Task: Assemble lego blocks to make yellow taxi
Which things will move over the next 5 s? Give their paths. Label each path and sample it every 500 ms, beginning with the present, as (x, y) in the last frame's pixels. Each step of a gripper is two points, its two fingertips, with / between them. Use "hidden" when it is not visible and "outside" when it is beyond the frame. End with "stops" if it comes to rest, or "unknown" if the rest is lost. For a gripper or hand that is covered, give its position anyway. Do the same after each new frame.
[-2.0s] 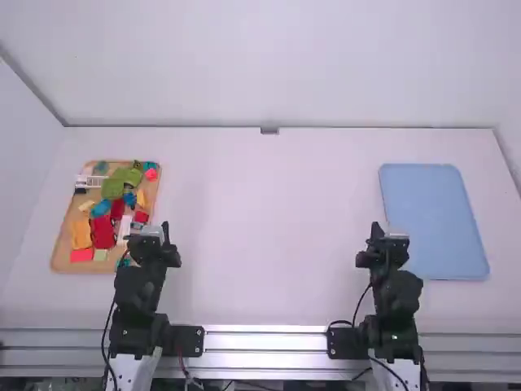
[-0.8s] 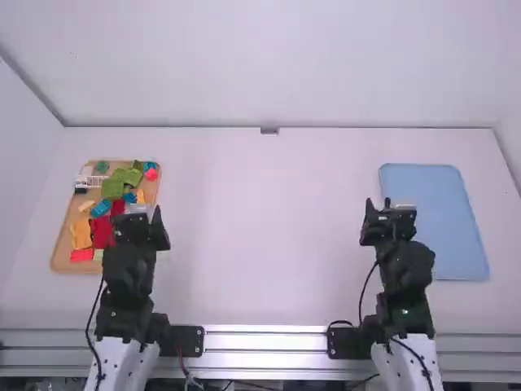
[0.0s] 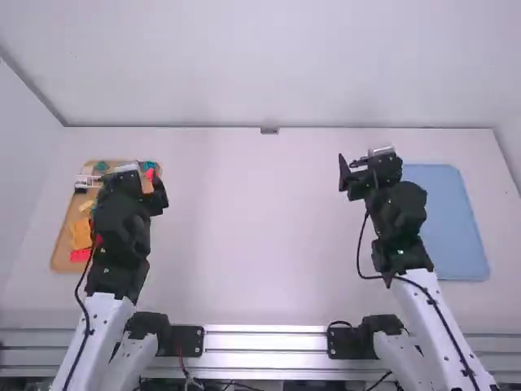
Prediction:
yellow lego car base with wheels: (81, 234) hidden (81, 234) (81, 234) (81, 234) (81, 234) (81, 234) (81, 233) hidden (138, 153) (237, 196)
robot's left gripper: (117, 178)/(154, 172) (71, 184)/(116, 170) (26, 217)/(70, 199) (44, 239)/(74, 226) (56, 234)/(81, 226) (68, 242)/(91, 235) (71, 244)/(94, 238) (74, 244)/(95, 238) (65, 239)/(83, 231) (98, 176)/(119, 177) (237, 187)/(244, 204)
robot's right gripper: (340, 155)/(375, 146) (330, 140)/(371, 127) stops

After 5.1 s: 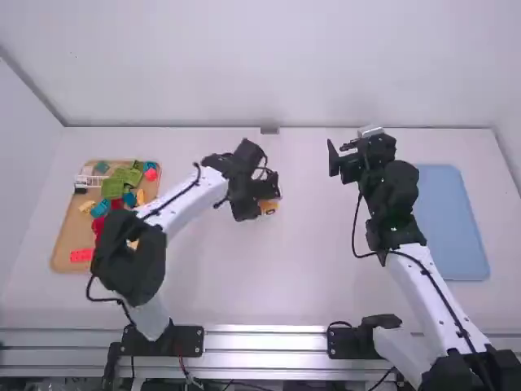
yellow lego car base with wheels: (262, 206) (274, 233) (271, 239) stops
robot's left gripper: (249, 198)/(253, 215) (266, 227)/(266, 245) (260, 227)/(263, 257) (247, 180)/(258, 210) (140, 150)/(174, 156) (89, 194)/(120, 175) (103, 214)/(129, 187) (105, 227)/(120, 190) (113, 255)/(121, 221) (118, 258)/(128, 227) (128, 257)/(136, 235)

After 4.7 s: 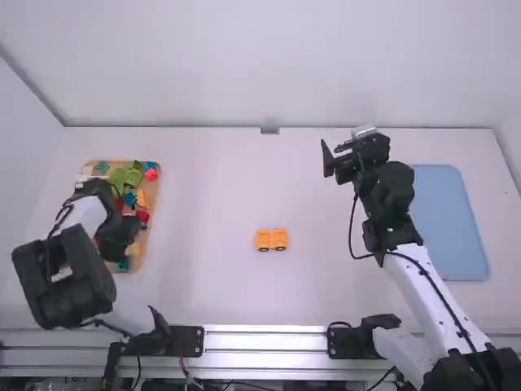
small yellow lego brick: (132, 248) hidden hidden hidden hidden hidden hidden hidden hidden (232, 239) (232, 239)
robot's left gripper: (125, 262)/(135, 235) (131, 257)/(137, 236) (134, 253)/(136, 245) (141, 229)/(143, 220) (203, 218)/(204, 209) (230, 235)/(231, 226) (233, 242)/(233, 234) (233, 247)/(234, 229) (226, 246)/(229, 222) (210, 187)/(242, 175) (216, 163)/(234, 190)

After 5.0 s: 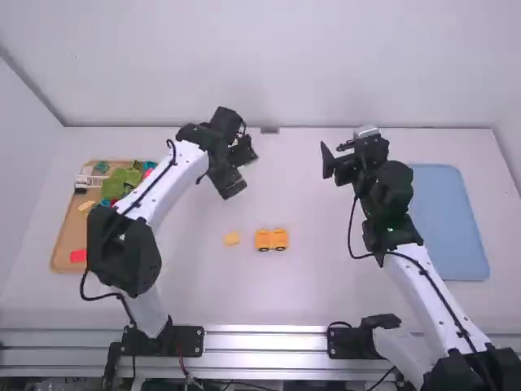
small yellow lego brick: (232, 239) (232, 239) (232, 239) (232, 239) (233, 238) (238, 232) (247, 230) (257, 235) (260, 236) (261, 237) (265, 239)
robot's left gripper: (216, 163)/(234, 190) (227, 193)/(223, 224) (235, 216)/(237, 247) (228, 229)/(236, 256) (234, 235)/(236, 243) (234, 224)/(237, 232) (250, 230)/(251, 239) (260, 233)/(261, 242) (261, 233)/(262, 242) stops
robot's right gripper: (322, 143)/(362, 131) (306, 163)/(339, 140) (293, 179)/(317, 151) (288, 184)/(310, 154) (288, 185)/(309, 154) (287, 221)/(299, 190) (283, 249)/(282, 218) (276, 249)/(277, 218) (271, 254)/(274, 224) (271, 247)/(271, 230) (271, 249)/(271, 232)

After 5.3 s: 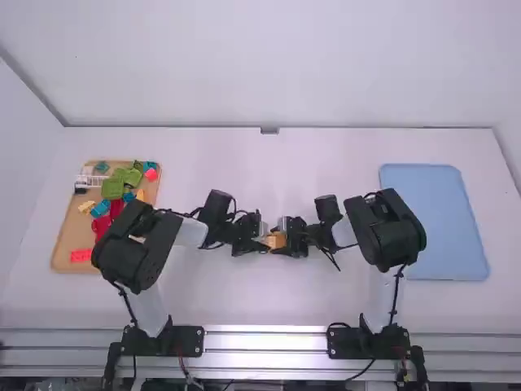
robot's left gripper: (270, 238)/(270, 247) (268, 235)/(268, 244) (267, 235)/(267, 244) (262, 224)/(265, 243) (269, 235)/(269, 235) (271, 238)/(271, 238) (271, 239)/(271, 239) (268, 239)/(268, 239) (265, 224)/(266, 253) (272, 219)/(273, 250) (269, 231)/(271, 252)

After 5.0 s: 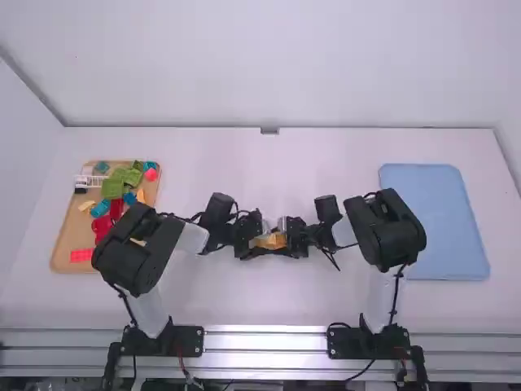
robot's left gripper: (269, 231)/(271, 252) (271, 235)/(271, 243) (268, 233)/(269, 242) (266, 234)/(267, 243) (263, 228)/(266, 247) (266, 224)/(268, 232) (266, 239)/(266, 239) (266, 240)/(266, 240) (266, 235)/(267, 238) (249, 177)/(263, 208) (217, 165)/(242, 190)
robot's right gripper: (271, 250)/(271, 232) (271, 249)/(271, 232) (271, 249)/(271, 232) (271, 249)/(271, 232) (271, 249)/(271, 232) (271, 249)/(271, 231) (271, 249)/(271, 232) (271, 249)/(271, 232) (272, 248)/(272, 230) (272, 243)/(273, 226) (276, 247)/(281, 219)

